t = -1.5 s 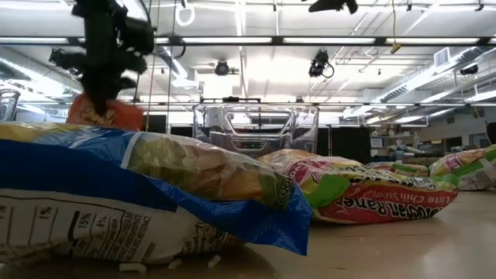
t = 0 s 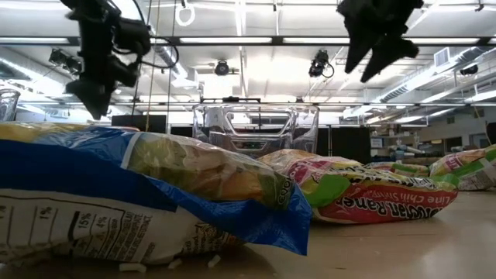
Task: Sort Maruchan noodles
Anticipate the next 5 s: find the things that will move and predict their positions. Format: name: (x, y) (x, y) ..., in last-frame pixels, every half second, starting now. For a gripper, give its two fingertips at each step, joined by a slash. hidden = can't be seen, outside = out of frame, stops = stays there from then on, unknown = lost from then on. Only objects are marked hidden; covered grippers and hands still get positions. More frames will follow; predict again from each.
pink and green ramen packet: (477, 169) (468, 171) (459, 173) (454, 174) (461, 174) (479, 174) (482, 174) (476, 175) (472, 177) (455, 165) (417, 133)
robot's left gripper: (103, 114)/(97, 120) (116, 78)/(121, 69) (128, 30)/(130, 14) (130, 27)/(131, 11) (129, 28)/(131, 11) (130, 29)/(132, 13) (131, 27)/(134, 10) (131, 30)/(135, 14) stops
robot's right gripper: (347, 73)/(362, 81) (408, 112)/(419, 114) (470, 168)/outside (376, 102)/(380, 113) (430, 168)/(428, 167) (435, 126)/(435, 130) (449, 156)/(452, 160) (459, 164)/(463, 175) (456, 159)/(452, 169) (476, 173)/(476, 182) (405, 113)/(405, 113)

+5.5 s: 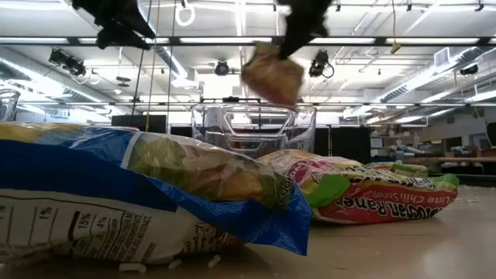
pink and green ramen packet: (273, 75) (248, 147) (247, 154) (246, 160) stops
pink and green ramen packet: (394, 173) (394, 173) (394, 173) (394, 173) (394, 173) (392, 172) (375, 156) (320, 106) (264, 102) (246, 126) (250, 149)
robot's left gripper: (150, 49)/(156, 39) (112, 38)/(118, 32) (104, 34)/(110, 27) (91, 33)/(97, 21) (128, 40)/(133, 27) (141, 36)/(147, 25) (138, 31)/(144, 19) (133, 30)/(140, 21) (131, 29)/(137, 20) (132, 25)/(138, 13) (132, 26)/(138, 13)
robot's right gripper: (282, 58)/(282, 58) (250, 122)/(250, 122) (249, 129)/(254, 126) (307, 94)/(321, 91) (375, 148)/(386, 138) (370, 166)/(380, 160) (371, 146)/(371, 146) (325, 77)/(325, 77) (278, 72)/(279, 72) (251, 115)/(251, 115) (253, 126)/(253, 127)

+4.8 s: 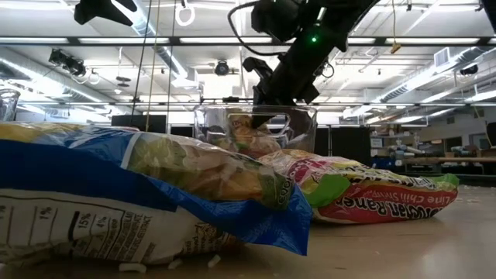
pink and green ramen packet: (250, 146) (251, 153) (252, 160) stops
pink and green ramen packet: (357, 189) (357, 189) (357, 189) (357, 189) (357, 189) (357, 189) (354, 163) (349, 119) (344, 76) (304, 79) (253, 119)
robot's left gripper: (132, 26)/(138, 13) (132, 26)/(138, 13) (130, 26)/(135, 14) (134, 19)/(137, 3) outside outside outside outside outside outside (128, 18)/outside
robot's right gripper: (255, 124)/(255, 124) (249, 122)/(254, 128) (238, 88)/(245, 94) (275, 65)/(269, 69) (386, 19)/(418, 46) (377, 142)/(433, 176) (351, 197)/(404, 236) (365, 206)/(375, 212) (420, 110)/(420, 110) (292, 31)/(292, 31) (262, 95)/(262, 95)

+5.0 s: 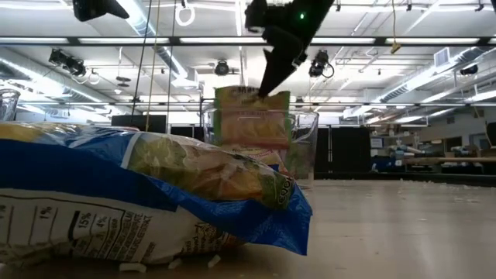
pink and green ramen packet: (253, 119) (254, 146) (258, 159) (260, 163) stops
blue and white noodle packet: (132, 194) (132, 194) (132, 194) (132, 194) (132, 194) (127, 199) (124, 203) stops
robot's left gripper: (128, 18)/outside (143, 36)/(149, 18) (178, 55)/(189, 40) (174, 64)/(187, 52) (162, 59)/(176, 45) (150, 46)/(161, 28) (133, 22)/(141, 1) (133, 20)/outside (138, 13)/outside (136, 17)/outside (138, 11)/outside
robot's right gripper: (262, 95)/(262, 95) (262, 123)/(262, 123) (263, 128)/(265, 127) (262, 105)/(265, 103) (246, 132)/(253, 138) (266, 138)/(277, 143) (236, 138)/(248, 142) (234, 158)/(246, 164) (250, 166)/(252, 167) (251, 111)/(252, 111) (263, 7)/(263, 7)

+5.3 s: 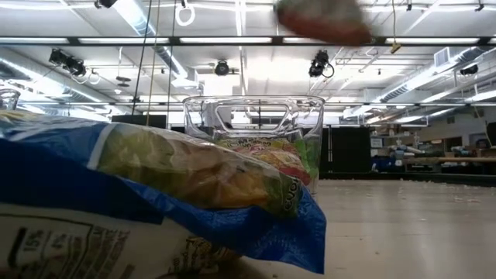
pink and green ramen packet: (324, 17) (470, 66) (447, 142) (410, 123) (394, 116) (457, 164) (487, 186) (481, 188) (438, 153) (351, 56) (292, 61)
robot's left gripper: outside outside outside outside outside outside outside outside (193, 2)/outside (188, 1)/outside outside
robot's right gripper: outside outside outside outside (342, 40)/(341, 39) outside outside outside outside outside (284, 55)/(284, 55)

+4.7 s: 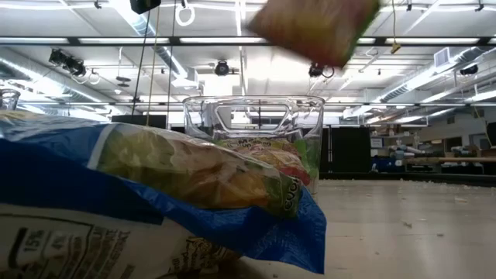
pink and green ramen packet: (316, 17) (276, 91) (260, 131) (257, 138) (256, 139) (255, 141) (255, 144) (255, 144) (255, 144) (256, 146) (257, 148)
robot's left gripper: outside outside (172, 3)/outside (171, 2)/outside (171, 2)/outside (171, 2)/outside (174, 2)/outside outside (99, 29)/outside (118, 123)/(82, 93) (168, 168)/(128, 192)
robot's right gripper: (325, 2)/(325, 2) (285, 71)/(285, 71) (252, 111)/(250, 114) (246, 104)/(249, 109) (254, 149)/(254, 154) (257, 118)/(257, 119) (249, 127)/(249, 128) (266, 35)/(266, 44) (307, 32)/(299, 46) (285, 113)/(285, 111) (304, 27)/(307, 37)

